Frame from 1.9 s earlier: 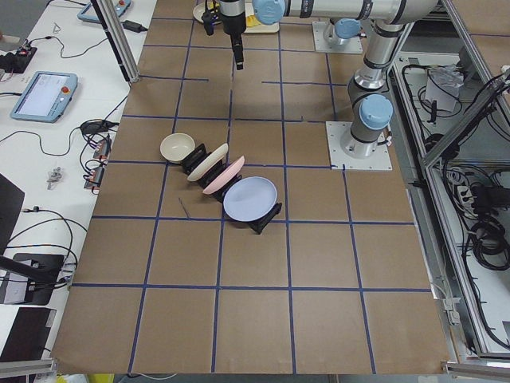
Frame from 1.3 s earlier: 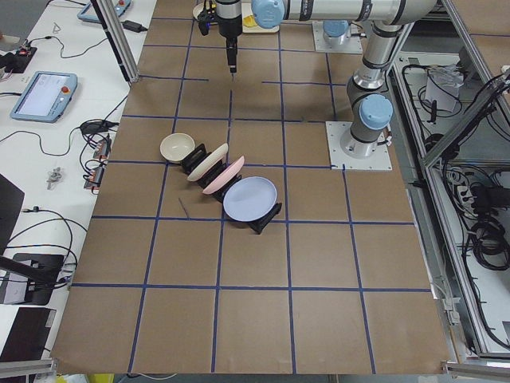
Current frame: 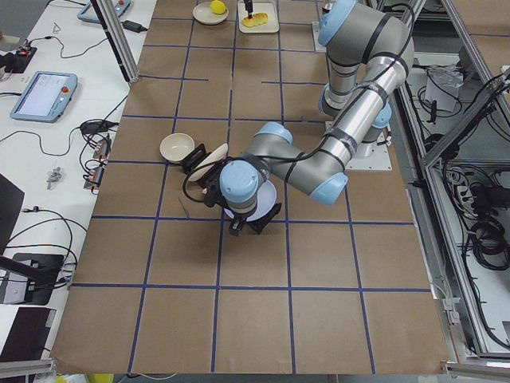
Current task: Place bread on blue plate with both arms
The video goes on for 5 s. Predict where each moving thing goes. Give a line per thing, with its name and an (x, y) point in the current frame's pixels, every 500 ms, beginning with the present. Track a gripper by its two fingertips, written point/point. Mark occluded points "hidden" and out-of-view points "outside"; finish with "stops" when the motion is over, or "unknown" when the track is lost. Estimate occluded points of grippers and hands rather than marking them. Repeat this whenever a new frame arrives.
blue plate: (250, 199) (250, 199) (250, 199) (251, 197) (257, 187) (262, 177) (275, 149) (274, 109) (254, 79) (247, 71) (240, 64)
left gripper: (233, 235)/(238, 227) (232, 235)/(236, 228) (230, 235)/(234, 229) (229, 234)/(232, 227) (233, 221)/(237, 215) (237, 209)/(241, 203) (251, 177)/(255, 174) (255, 132)/(260, 132) (239, 98)/(244, 98) (237, 90)/(242, 90) (235, 83)/(240, 83)

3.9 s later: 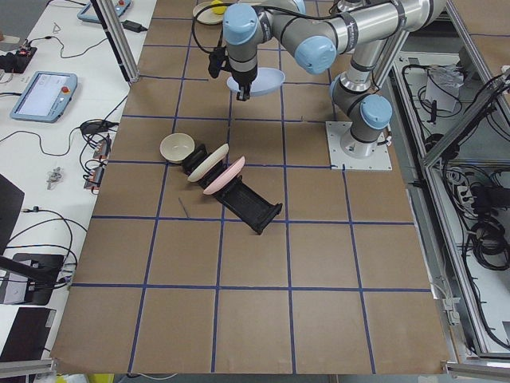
blue plate: (256, 81) (249, 74) (242, 66) (236, 60) (237, 67) (238, 75) (239, 80) stops
yellow ridged bread: hidden hidden hidden hidden hidden hidden hidden (245, 68) (241, 71) (234, 77) (236, 79)
left gripper: (240, 100)/(245, 100) (238, 92)/(242, 92) (236, 85)/(240, 85) (234, 78)/(238, 79) (230, 79)/(235, 81) (227, 81)/(232, 84) (226, 78)/(230, 82) (228, 67)/(232, 69) (230, 62)/(233, 63) (231, 61)/(233, 62) (236, 59)/(237, 59)

